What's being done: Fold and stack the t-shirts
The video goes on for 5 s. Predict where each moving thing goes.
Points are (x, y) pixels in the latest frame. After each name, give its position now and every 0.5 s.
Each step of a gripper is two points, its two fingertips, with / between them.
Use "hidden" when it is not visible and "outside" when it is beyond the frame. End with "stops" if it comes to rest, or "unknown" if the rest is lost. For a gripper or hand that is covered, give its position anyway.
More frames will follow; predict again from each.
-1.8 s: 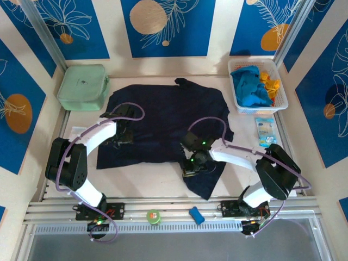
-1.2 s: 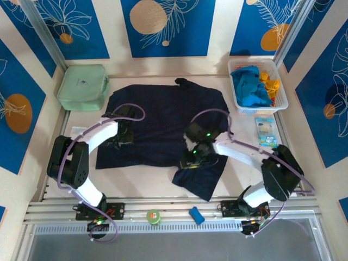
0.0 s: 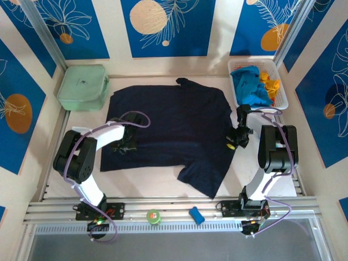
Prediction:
navy t-shirt: (172, 130) (180, 134) (181, 136) (181, 136) (181, 136) (181, 136) (180, 137) (176, 141) stops
robot's left gripper: (117, 149)/(130, 149) (128, 155)/(142, 156) (120, 120)/(138, 120) (123, 112)/(137, 111) (132, 113)/(132, 113) (132, 113)/(132, 113) (130, 116)/(131, 116) stops
robot's right gripper: (231, 147)/(231, 147) (239, 151)/(239, 151) (217, 116)/(225, 118) (205, 101)/(214, 100) (204, 100)/(215, 99) (208, 98)/(217, 96) (210, 101)/(210, 101) (187, 127)/(192, 125) (196, 111)/(205, 111) (191, 109)/(198, 110) (167, 125)/(173, 125)

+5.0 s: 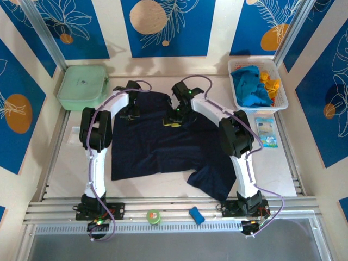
navy t-shirt: (176, 141) (176, 141) (178, 138) (180, 134) (181, 131) (182, 133) (182, 133) (182, 133) (182, 133) (180, 128) (179, 124)
robot's left gripper: (130, 119)/(130, 119) (130, 119)/(130, 119) (130, 119)/(130, 119) (129, 119)/(130, 119) (129, 120)/(130, 120) (126, 120)/(126, 120) (119, 122)/(120, 122) (124, 107)/(125, 107) (122, 126)/(123, 126) (136, 151)/(136, 151) (128, 140)/(129, 140)
robot's right gripper: (167, 124)/(173, 125) (184, 108)/(191, 109) (178, 106)/(187, 105) (184, 106)/(184, 106) (209, 56)/(221, 53) (210, 96)/(220, 95) (218, 137)/(223, 137) (219, 137)/(224, 139) (225, 144)/(228, 145) (222, 160)/(223, 160) (219, 144)/(219, 144)

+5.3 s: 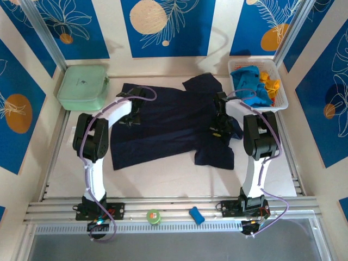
navy t-shirt: (178, 121) (178, 121) (178, 121) (181, 118) (181, 118) (181, 118) (181, 119) (181, 122) (182, 131) (182, 138) (182, 139)
robot's left gripper: (127, 124)/(128, 124) (131, 129)/(131, 129) (132, 157)/(132, 157) (128, 137)/(128, 137) (127, 125)/(128, 125) (135, 99)/(136, 99) (137, 101)/(137, 101) (135, 112)/(136, 112) (138, 126)/(138, 126) (133, 132)/(133, 132) (119, 106)/(125, 106)
robot's right gripper: (217, 135)/(217, 135) (216, 134)/(216, 134) (216, 135)/(216, 135) (217, 138)/(217, 138) (214, 127)/(214, 127) (206, 95)/(206, 95) (212, 100)/(212, 100) (213, 108)/(213, 108) (216, 119)/(217, 119) (217, 123)/(217, 123) (217, 112)/(219, 112)

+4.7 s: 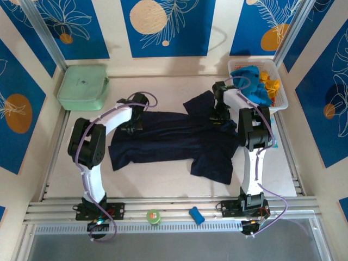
robot's left gripper: (129, 128)/(130, 128) (112, 106)/(121, 105) (116, 108)/(126, 107) (115, 111)/(124, 111) (117, 112)/(123, 112) (121, 111)/(121, 111) (121, 98)/(121, 98) (121, 104)/(122, 104) (118, 106)/(119, 106) stops
robot's right gripper: (217, 123)/(217, 123) (216, 111)/(219, 111) (216, 121)/(219, 121) (217, 124)/(219, 124) (217, 125)/(219, 125) (214, 124)/(218, 125) (213, 103)/(220, 104) (210, 103)/(213, 103) (202, 117)/(204, 117) (199, 111)/(206, 111) (205, 98)/(213, 98)

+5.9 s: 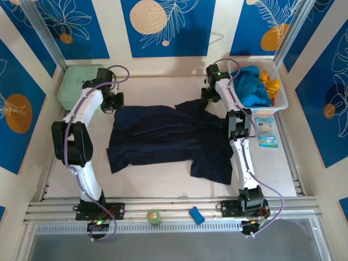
navy t-shirt: (176, 139) (176, 139) (176, 139) (177, 137) (182, 130) (186, 123) (200, 173) (176, 154) (167, 136) (168, 131) (168, 131)
small blue sponge: (196, 215) (196, 215) (196, 215) (196, 215) (196, 215) (196, 215) (196, 215) (193, 224) (192, 228) stops
robot's left gripper: (120, 107)/(121, 107) (122, 110)/(122, 110) (122, 111)/(122, 111) (121, 102)/(121, 102) (100, 79)/(100, 79) (52, 86)/(53, 86) outside (39, 76)/(40, 76) (99, 74)/(99, 74) (118, 87)/(119, 87) (120, 79)/(121, 79)
robot's right gripper: (205, 102)/(210, 101) (208, 102)/(210, 102) (209, 104)/(209, 104) (214, 82)/(214, 82) (235, 67)/(235, 67) (306, 81)/(306, 81) outside (285, 60)/(285, 60) (230, 56)/(230, 56) (209, 67)/(209, 67) (213, 65)/(213, 65)

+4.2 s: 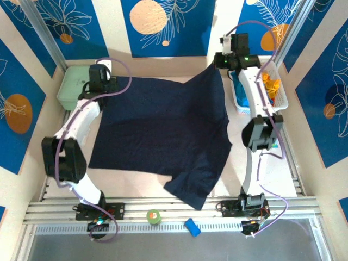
navy t-shirt: (168, 129) (167, 132) (168, 130) (168, 128) (168, 127) (167, 129) (166, 133) (165, 138) stops
robot's left gripper: (108, 79)/(109, 79) (120, 85)/(120, 85) (120, 76)/(120, 76) (115, 74)/(116, 74) (115, 73)/(115, 73) (115, 82)/(115, 82) (109, 80)/(109, 80) (109, 92)/(109, 93) (107, 99)/(111, 99) (100, 102)/(113, 104) (82, 87)/(104, 87)
robot's right gripper: (217, 60)/(217, 60) (210, 68)/(210, 68) (216, 63)/(216, 63) (218, 58)/(218, 58) (219, 55)/(219, 55) (216, 74)/(216, 74) (220, 86)/(220, 86) (222, 101)/(222, 101) (216, 118)/(217, 118) (212, 135)/(216, 136) (206, 116)/(216, 117)

